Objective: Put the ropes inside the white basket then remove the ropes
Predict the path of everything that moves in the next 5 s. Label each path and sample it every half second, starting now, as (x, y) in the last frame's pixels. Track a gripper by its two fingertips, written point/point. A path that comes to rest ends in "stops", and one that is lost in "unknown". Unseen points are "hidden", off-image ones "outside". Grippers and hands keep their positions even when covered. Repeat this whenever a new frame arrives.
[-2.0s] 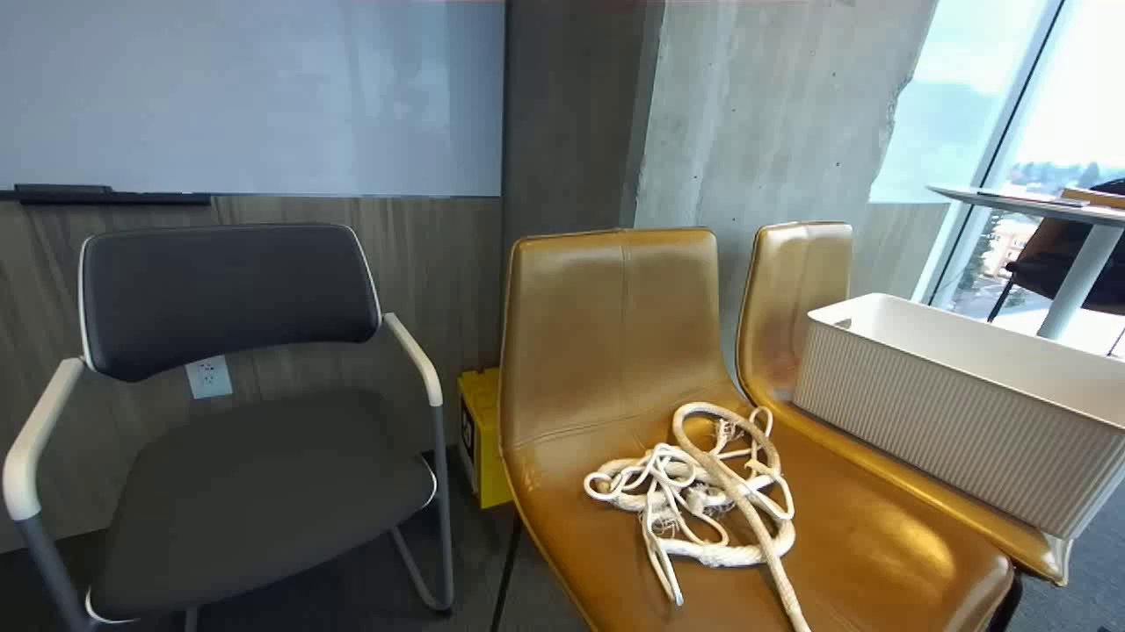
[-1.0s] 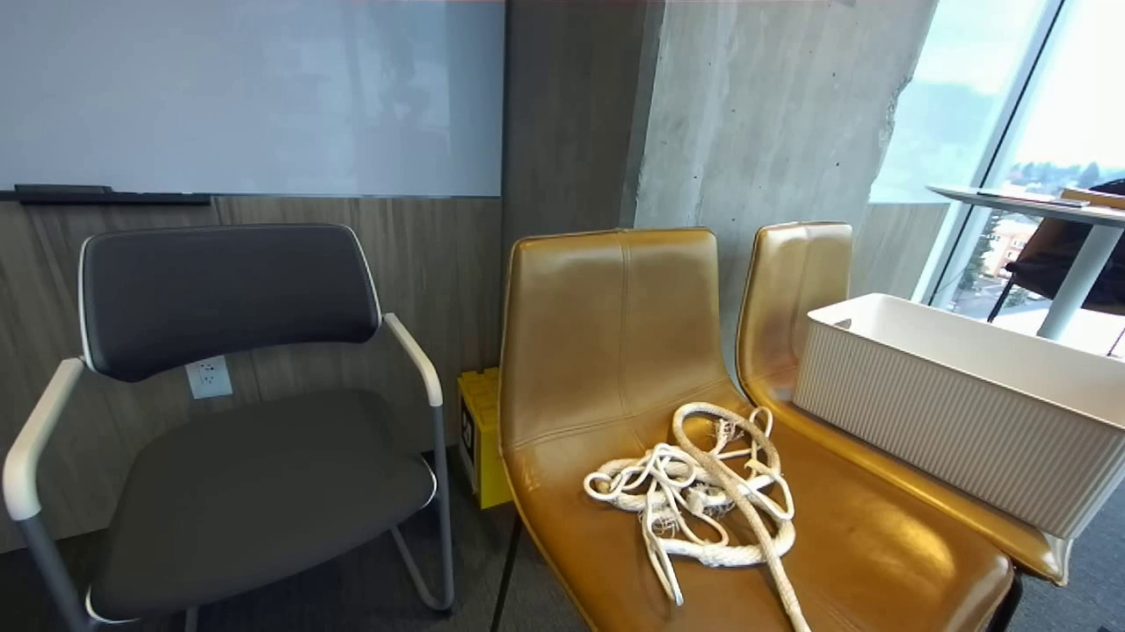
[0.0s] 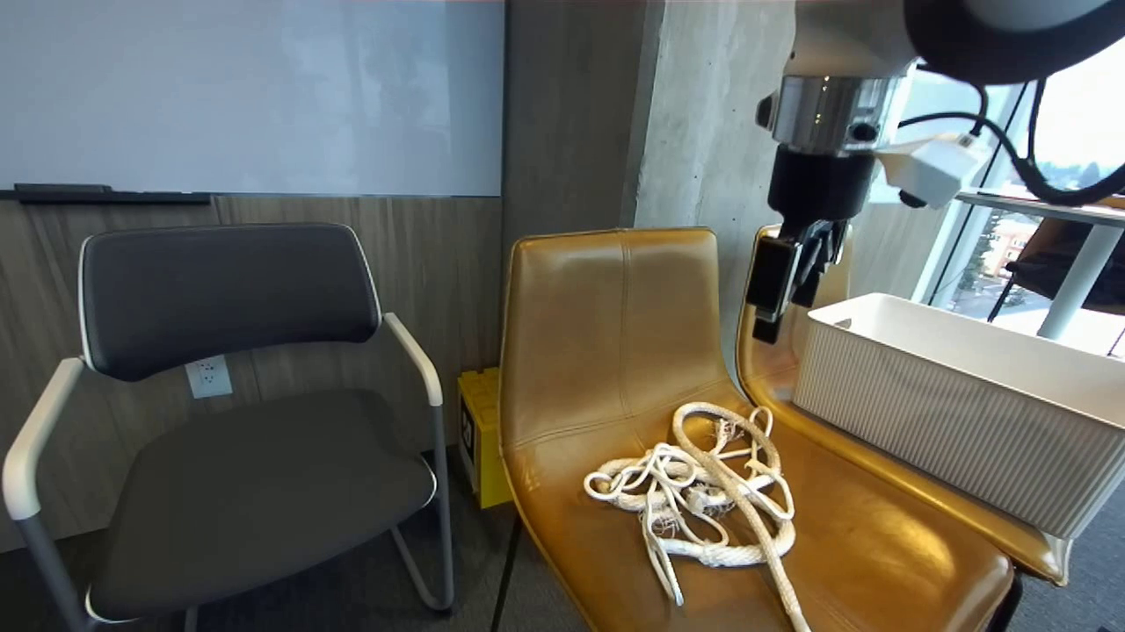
bundle of white ropes: (710, 495) (710, 495) (710, 495) (710, 495) (710, 496) (710, 502) (710, 494) (721, 431) (794, 282) (907, 162) (960, 197)
long thin white rope: (678, 481) (678, 481) (678, 481) (678, 481) (678, 482) (678, 488) (678, 474) (686, 410) (756, 267) (872, 147) (925, 179)
gripper: (802, 302)/(768, 336) (750, 362)/(727, 397) (727, 395)/(703, 429) (706, 424)/(679, 454) (702, 465)/(676, 500) (708, 491)/(693, 518) (707, 489)/(705, 494) (724, 382)/(724, 382) (815, 202)/(815, 202) (974, 45)/(974, 45) outside

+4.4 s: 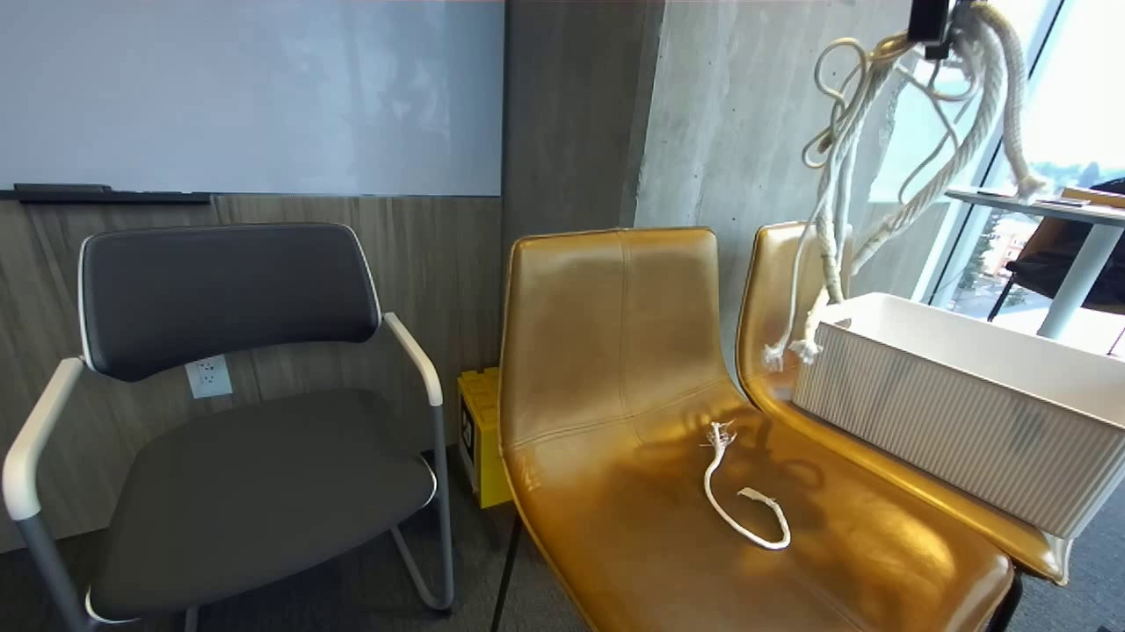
bundle of white ropes: (897, 154) (949, 190) (1002, 226) (1044, 255) hidden hidden hidden hidden hidden hidden hidden
long thin white rope: (861, 140) (914, 172) (967, 204) (1009, 230) hidden hidden hidden hidden hidden hidden hidden
gripper: (936, 71)/(936, 71) outside outside (1091, 173)/(1091, 173) (1043, 190)/(1041, 191) (1063, 197)/(1053, 209) (989, 172)/(980, 190) (864, 227)/(851, 252) (813, 357)/(792, 399) (783, 452)/(756, 498) (766, 485)/(737, 529)

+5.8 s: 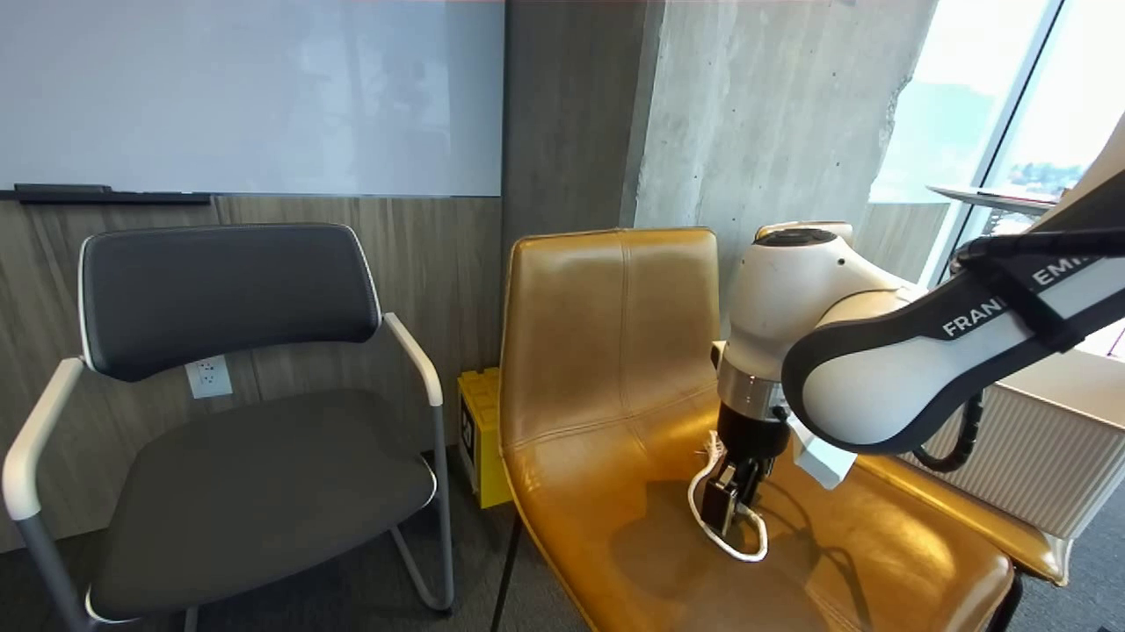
short thin white rope: (724, 506) (728, 501) (753, 463) (831, 390) (940, 303) (1022, 238) (1002, 265) (996, 305) (1004, 344) hidden hidden
gripper: (740, 507)/(726, 526) (737, 520)/(736, 522) (764, 454)/(764, 454) (849, 301)/(849, 301) (945, 175)/(945, 175) (1019, 166)/(1019, 166) (1001, 198)/(1001, 198) (982, 247)/(982, 247) (987, 285)/(984, 288) (985, 253)/(973, 269) (955, 307)/(942, 331)

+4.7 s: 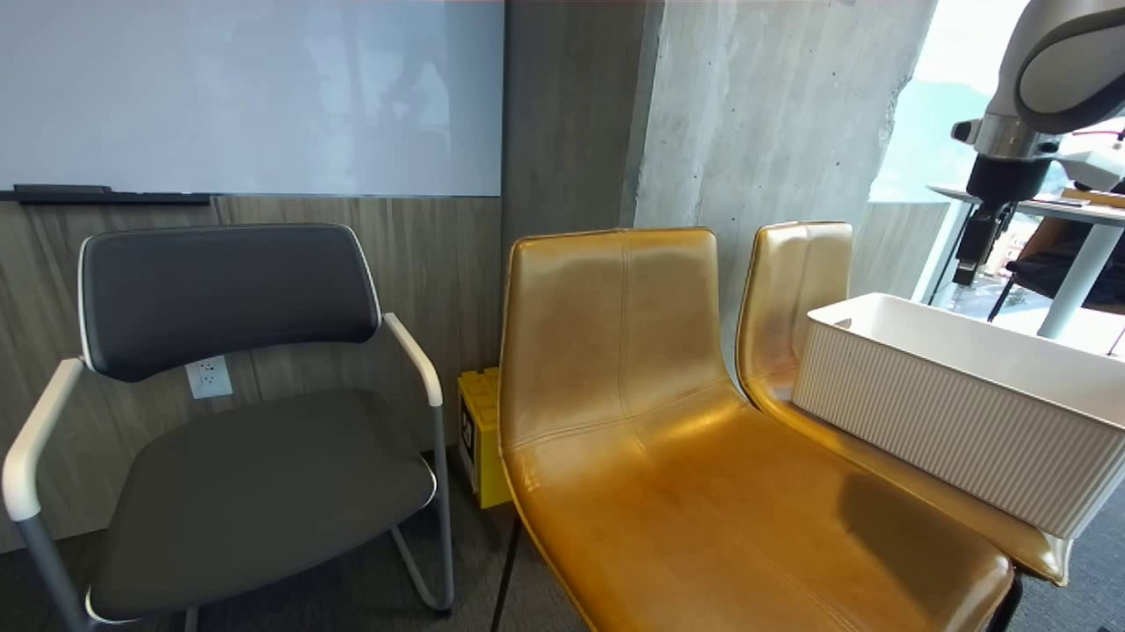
bundle of white ropes: hidden hidden hidden hidden hidden (970, 386) (955, 346) (919, 262) (860, 170) (723, 180) (610, 252)
short thin white rope: hidden hidden hidden hidden hidden (977, 379) (971, 340) (943, 246) (889, 121) (808, 49) (747, 42)
long thin white rope: hidden hidden hidden hidden hidden (953, 395) (937, 364) (901, 299) (841, 229) (795, 195) (756, 210)
gripper: (979, 262)/(964, 282) (949, 330)/(937, 357) (944, 391)/(940, 425) (953, 405)/(953, 441) (956, 414)/(956, 431) (961, 402)/(961, 403) (961, 331)/(961, 331) (936, 228)/(936, 228) (865, 108)/(865, 108) outside outside

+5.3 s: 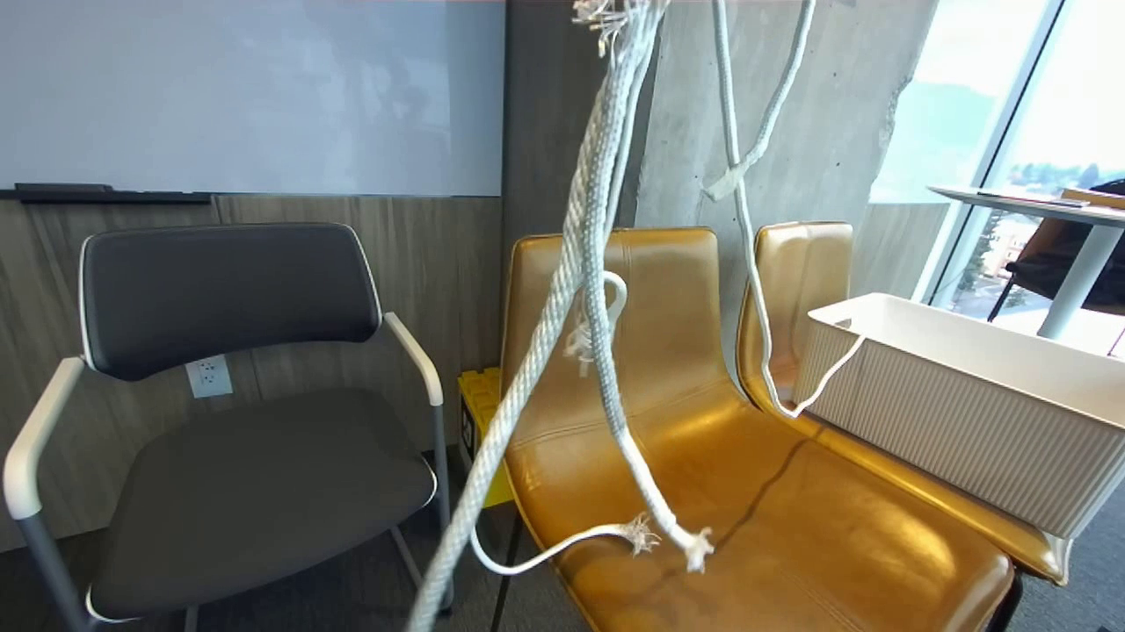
bundle of white ropes: (582, 290) (670, 274) (704, 289) (762, 279) (775, 275) (757, 301) (735, 372) (714, 442) (696, 492) stops
short thin white rope: (735, 56) (803, 50) (853, 52) (896, 45) (865, 82) (808, 174) (784, 287) (760, 401) (722, 481) stops
long thin white rope: (731, 232) (761, 239) (784, 248) (823, 249) (813, 282) (790, 335) (784, 392) (779, 448) (779, 474) stops
gripper: (719, 7)/(719, 7) (800, 31)/(800, 31) (840, 41)/(840, 41) (889, 21)/(889, 21) (864, 64)/(864, 64) (797, 167)/(797, 167) (813, 194)/(813, 194) (839, 181)/(822, 190) (834, 168)/(789, 195) (812, 176)/(802, 210) (834, 222)/(867, 249)

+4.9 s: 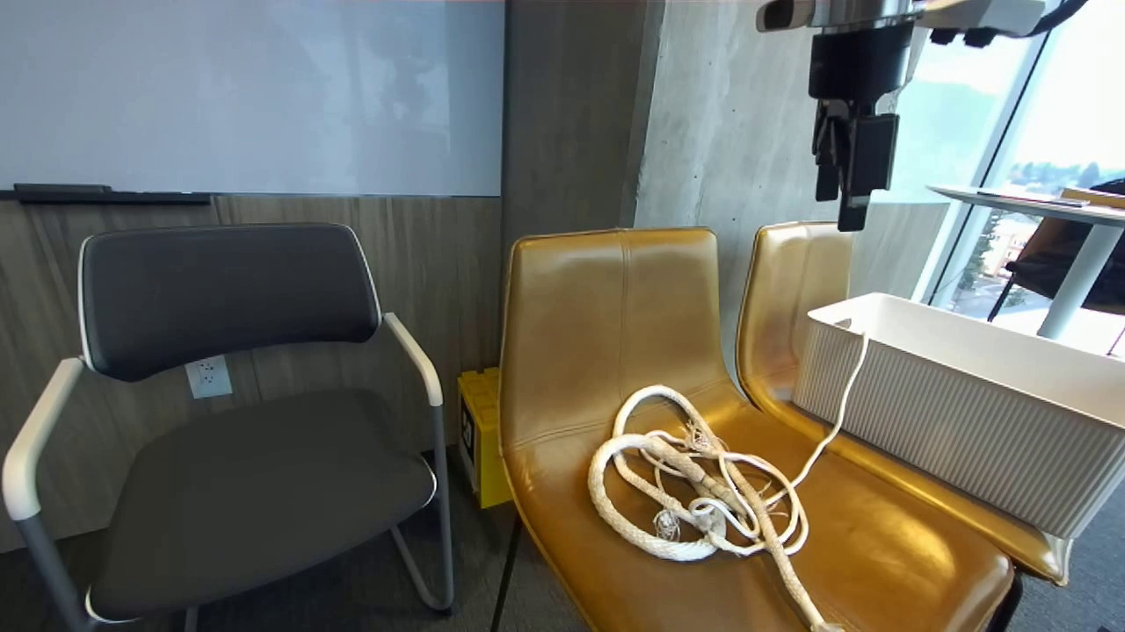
bundle of white ropes: (696, 492) (696, 492) (696, 492) (696, 492) (696, 492) (696, 492) (695, 492) (690, 492) (681, 494) (673, 496) (670, 497)
long thin white rope: (779, 474) (779, 474) (779, 474) (776, 472) (773, 469) (772, 466) (773, 452) (766, 430) (735, 435) (703, 439) (703, 439)
gripper: (828, 200)/(850, 229) (848, 285)/(906, 312) (850, 339)/(919, 358) (824, 330)/(877, 341) (835, 326)/(851, 328) (838, 320)/(841, 320) (813, 300)/(815, 300) (783, 248)/(786, 248) (729, 246)/(733, 247) (666, 273)/(669, 275) (692, 287)/(694, 288)

